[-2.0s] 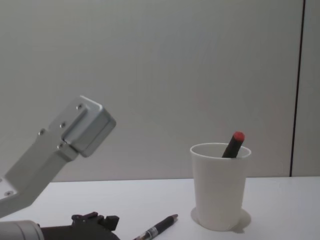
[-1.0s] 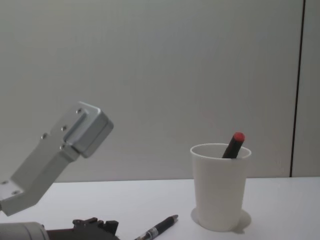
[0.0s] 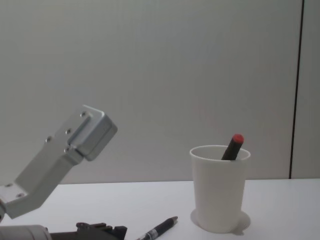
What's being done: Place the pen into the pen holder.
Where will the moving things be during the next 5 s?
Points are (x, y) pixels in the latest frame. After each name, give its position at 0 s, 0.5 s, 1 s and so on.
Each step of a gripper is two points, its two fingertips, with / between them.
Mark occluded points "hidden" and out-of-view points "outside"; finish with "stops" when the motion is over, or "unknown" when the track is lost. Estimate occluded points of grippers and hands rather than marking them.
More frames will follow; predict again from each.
black ballpoint pen: (142, 239) (142, 239) (142, 239) (142, 239) (142, 239) (142, 239) (145, 239) (145, 239) (139, 233) (126, 198) (112, 134)
left gripper: (122, 233)/(149, 239) (124, 233)/(147, 239) (125, 234)/(145, 239) (127, 236)/(143, 239) (129, 237)/(142, 239) (130, 239)/(141, 239) (131, 239)/(140, 239) (131, 238)/(141, 239) (128, 229)/(138, 234) (115, 194)/(125, 200) (100, 133)/(109, 138)

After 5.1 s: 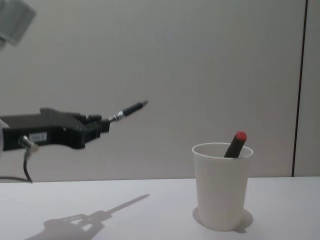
black ballpoint pen: (110, 121) (123, 73) (147, 39) (144, 29) (141, 18) (139, 11) (145, 17) (150, 22) (152, 27) (152, 30) (151, 32)
left gripper: (97, 121)/(106, 126) (108, 74)/(118, 80) (131, 40)/(142, 46) (128, 30)/(138, 36) (125, 20)/(135, 27) (123, 13)/(134, 20) (129, 19)/(140, 26) (134, 25)/(145, 31) (137, 29)/(147, 35) (137, 32)/(147, 39) (136, 35)/(146, 41)
right gripper: outside outside (302, 44)/(319, 58) (285, 29)/(302, 51) (269, 14)/(284, 44) (250, 3)/(261, 40) (216, 5)/(223, 49) (182, 8)/(185, 58) (167, 6)/(169, 54) (165, 2)/(167, 42) (162, 1)/(169, 41)

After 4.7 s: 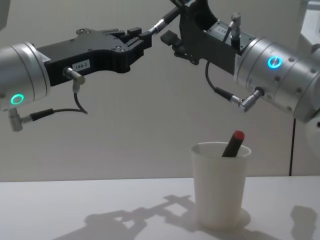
left gripper: (137, 34)/(147, 40) (135, 35)/(146, 41) (134, 37)/(145, 43) (135, 38)/(146, 44) (135, 39)/(146, 45) (135, 39)/(146, 45) (135, 39)/(146, 45) (135, 39)/(146, 45) (135, 39)/(146, 45) (134, 38)/(148, 45) (128, 36)/(158, 49)
right gripper: (165, 0)/(166, 37) (160, 2)/(170, 44) (157, 4)/(172, 49) (156, 2)/(170, 49) (152, 0)/(163, 47) (151, 2)/(161, 43) (151, 4)/(158, 39) (151, 8)/(157, 34) (153, 14)/(156, 29) (153, 16)/(155, 27) (156, 14)/(158, 25)

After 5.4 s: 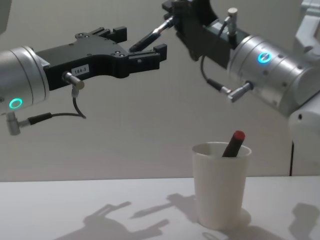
black ballpoint pen: (164, 26) (209, 24) (250, 23) (273, 28) (267, 38) (249, 53) (233, 73) (224, 104) (218, 141) (213, 179) (213, 179)
right gripper: (167, 5)/(170, 17) (208, 2)/(212, 11) (245, 1)/(252, 7) (265, 4)/(275, 6) (254, 12)/(266, 11) (234, 33)/(246, 31) (217, 57)/(228, 54) (207, 71)/(223, 69) (200, 82)/(224, 79) (192, 92)/(225, 89) (234, 74)/(275, 71)

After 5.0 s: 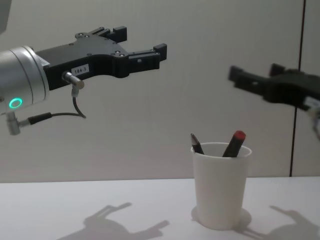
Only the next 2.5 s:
left gripper: (122, 34)/(162, 52) (122, 34)/(162, 52) (122, 45)/(163, 62) (118, 76)/(162, 92) (114, 99)/(160, 115) (113, 106)/(159, 121)
right gripper: (234, 74)/(275, 71) (270, 59)/(313, 58) (270, 79)/(314, 77) (276, 117)/(318, 112) (277, 131)/(319, 125) (277, 131)/(319, 125)

